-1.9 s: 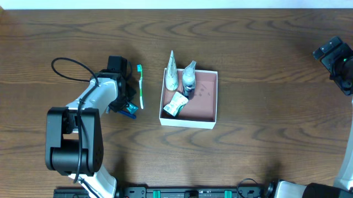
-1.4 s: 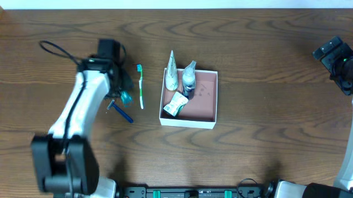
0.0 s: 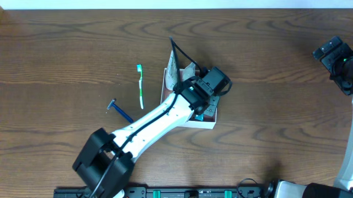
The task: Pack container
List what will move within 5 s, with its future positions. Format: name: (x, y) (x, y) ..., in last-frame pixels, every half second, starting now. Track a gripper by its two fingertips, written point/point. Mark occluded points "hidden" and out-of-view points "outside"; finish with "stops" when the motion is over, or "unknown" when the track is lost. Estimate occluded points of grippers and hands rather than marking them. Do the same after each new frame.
left gripper: (199, 103)/(206, 105) (195, 101)/(203, 103) (193, 99)/(203, 102) (192, 97)/(204, 100) (191, 95)/(205, 98) (153, 85)/(169, 85) (124, 79)/(142, 76) (132, 87)/(147, 85) (134, 87)/(144, 86) (136, 88)/(142, 87) (135, 89)/(139, 88)

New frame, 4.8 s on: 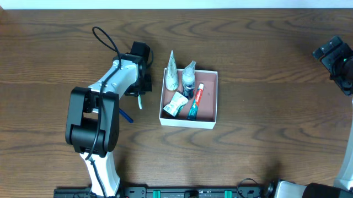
green and white toothbrush: (138, 86) (143, 80) (173, 61) (206, 84) (203, 93) (205, 99) stops
left gripper: (137, 89)/(141, 88) (140, 83)/(145, 83) (168, 70)/(174, 71) (203, 89)/(207, 90) (201, 95)/(205, 96) (203, 101)/(207, 102) (203, 102)/(208, 103) (203, 102)/(207, 103) (201, 103)/(210, 105) (141, 76)/(156, 80) (119, 103)/(133, 97)

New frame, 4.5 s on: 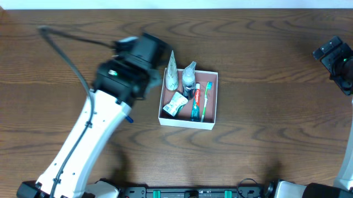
blue razor: (120, 111) (120, 111) (120, 111) hidden hidden hidden (167, 66) (200, 74) hidden hidden hidden
left gripper: (141, 76)/(156, 80) (119, 103)/(133, 97) (117, 116)/(131, 108) (119, 117)/(130, 110) (122, 115)/(127, 111) (127, 104)/(131, 102) (164, 73)/(169, 73) (195, 88)/(200, 89) (198, 102)/(203, 103) (201, 106)/(205, 106) (204, 106)/(208, 106)

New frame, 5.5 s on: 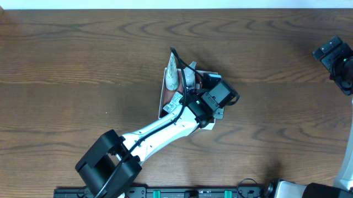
left gripper: (203, 107)/(210, 106) (197, 95)/(219, 98) (140, 113)/(170, 121) (96, 110)/(129, 107) (89, 109)/(118, 102) (87, 114)/(115, 106) stops
right gripper: (317, 53)/(335, 40) (317, 53)/(335, 40) (317, 53)/(335, 40) (317, 53)/(335, 40) (317, 53)/(335, 40) (317, 53)/(335, 40) (317, 53)/(335, 40) (313, 56)/(333, 42) (305, 64)/(325, 48) (304, 81)/(332, 90) (281, 94)/(312, 99)

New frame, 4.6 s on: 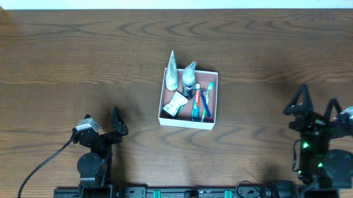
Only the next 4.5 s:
right gripper: (304, 84)/(334, 98) (277, 96)/(309, 100) (265, 104)/(297, 106) (258, 108)/(289, 110) stops

